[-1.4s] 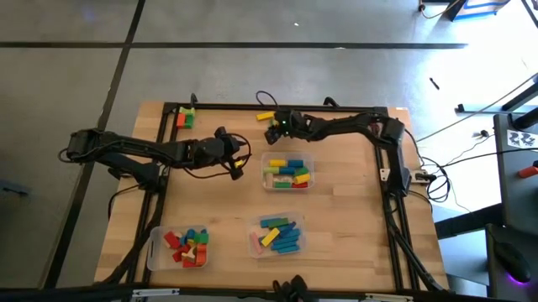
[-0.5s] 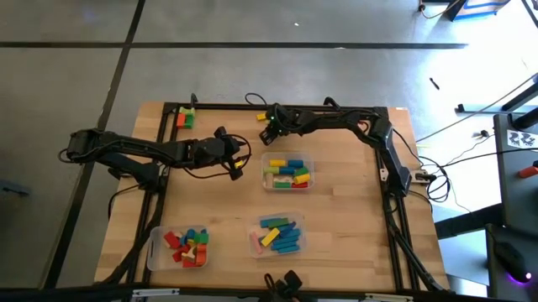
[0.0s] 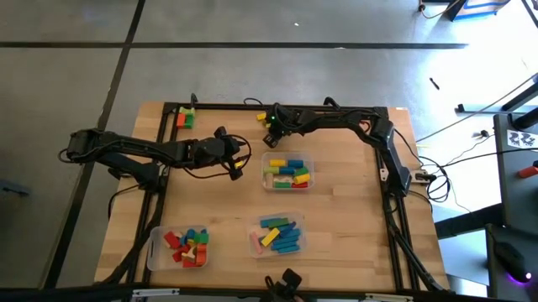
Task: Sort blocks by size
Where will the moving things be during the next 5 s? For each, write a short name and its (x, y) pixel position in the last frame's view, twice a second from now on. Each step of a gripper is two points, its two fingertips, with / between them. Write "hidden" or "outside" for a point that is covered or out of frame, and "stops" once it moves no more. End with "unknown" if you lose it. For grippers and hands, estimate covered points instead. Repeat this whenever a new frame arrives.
long green block: hidden hidden hidden (274, 190) (275, 214) (270, 229) (265, 231) stops
robot's left gripper: (246, 144)/(250, 154) (246, 144)/(250, 154) (247, 145)/(250, 156) (245, 147)/(249, 158) (245, 147)/(249, 158) (244, 148)/(248, 158) (234, 138)/(240, 147) (238, 107)/(246, 115) (261, 106)/(266, 114) (261, 110)/(265, 117) (259, 115)/(262, 123)
robot's right gripper: (272, 130)/(274, 127) (274, 129)/(275, 127) (275, 138)/(276, 136) (280, 186)/(280, 183) (285, 229)/(284, 225) (285, 234)/(284, 223) (300, 208)/(299, 195) (305, 181)/(307, 169) (305, 175)/(308, 163) stops

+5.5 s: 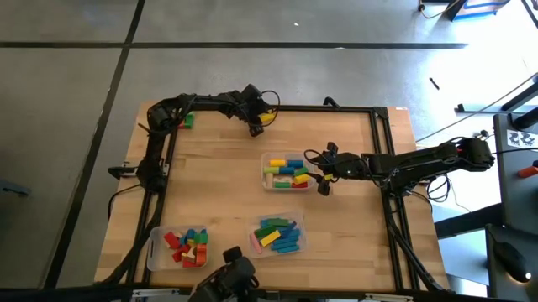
long yellow block: (266, 117) (268, 123) (270, 166) (273, 215) (275, 231) (275, 235) stops
robot's left gripper: (258, 119)/(259, 123) (260, 119)/(262, 124) (266, 159)/(266, 165) (268, 210)/(267, 217) (272, 225)/(271, 233) (268, 206)/(267, 218) (224, 131)/(231, 140) (196, 117)/(203, 122) (190, 121)/(195, 127) (186, 121)/(191, 127) (186, 123)/(188, 127)
robot's right gripper: (305, 172)/(308, 161) (305, 173)/(308, 161) (305, 171)/(307, 159) (304, 176)/(306, 164) (305, 183)/(306, 172) (306, 184)/(307, 172) (307, 184)/(307, 172) (307, 181)/(308, 169) stops

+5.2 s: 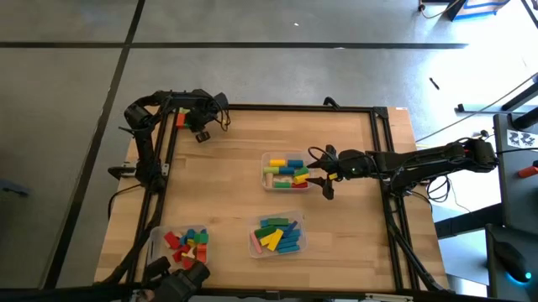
short green block: (188, 121) (190, 122) hidden hidden hidden hidden (175, 238) stops
robot's left gripper: (187, 124)/(188, 126) (192, 126)/(192, 128) (205, 134)/(206, 136) (215, 173)/(216, 175) (192, 221)/(193, 223) (178, 233)/(180, 236) (186, 224)/(190, 231) (195, 133)/(202, 137) (185, 114)/(192, 117) (183, 117)/(186, 118) (176, 119)/(176, 119)

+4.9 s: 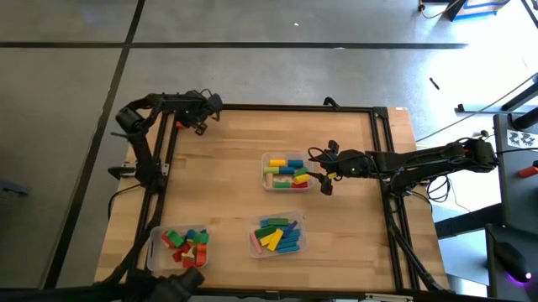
orange block: (181, 122) (186, 124) (191, 127) (193, 128) (193, 128) hidden hidden hidden (229, 155) (215, 183) (188, 228)
robot's left gripper: (178, 118)/(178, 118) (181, 119)/(181, 119) (195, 126)/(195, 126) (204, 126)/(205, 126) (194, 117)/(203, 122) (190, 125)/(201, 129) (191, 126)/(199, 128) (195, 127)/(201, 130) (215, 138)/(220, 142) (221, 193)/(222, 199) (184, 235)/(187, 240)

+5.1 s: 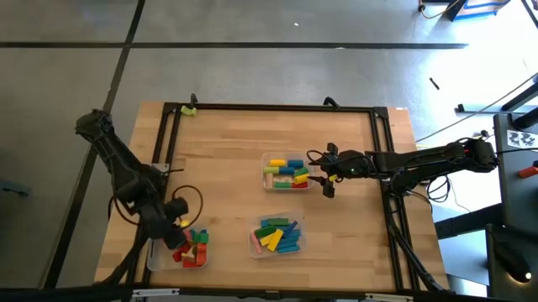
orange block: (183, 237) hidden (171, 244) stops
robot's left gripper: (178, 235)/(182, 240) (171, 232)/(177, 239) (194, 203)/(200, 211) (209, 149)/(218, 155) (213, 118)/(223, 124) (205, 117)/(215, 122) (201, 112)/(212, 115) (193, 110)/(203, 113) (191, 105)/(200, 108) stops

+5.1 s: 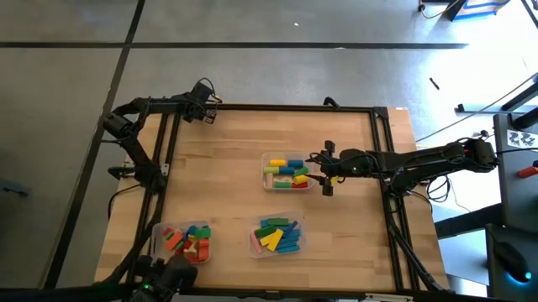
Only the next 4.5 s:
light green arch block: hidden hidden hidden hidden hidden hidden (202, 197) hidden (187, 236) (187, 235)
robot's left gripper: (192, 108)/(197, 110) (192, 108)/(194, 109) (201, 110)/(202, 111) (214, 112)/(215, 113) (227, 128)/(228, 129) (221, 171)/(222, 173) (198, 211)/(199, 212) (182, 233)/(182, 234) (180, 233)/(183, 239) (213, 205)/(213, 213)

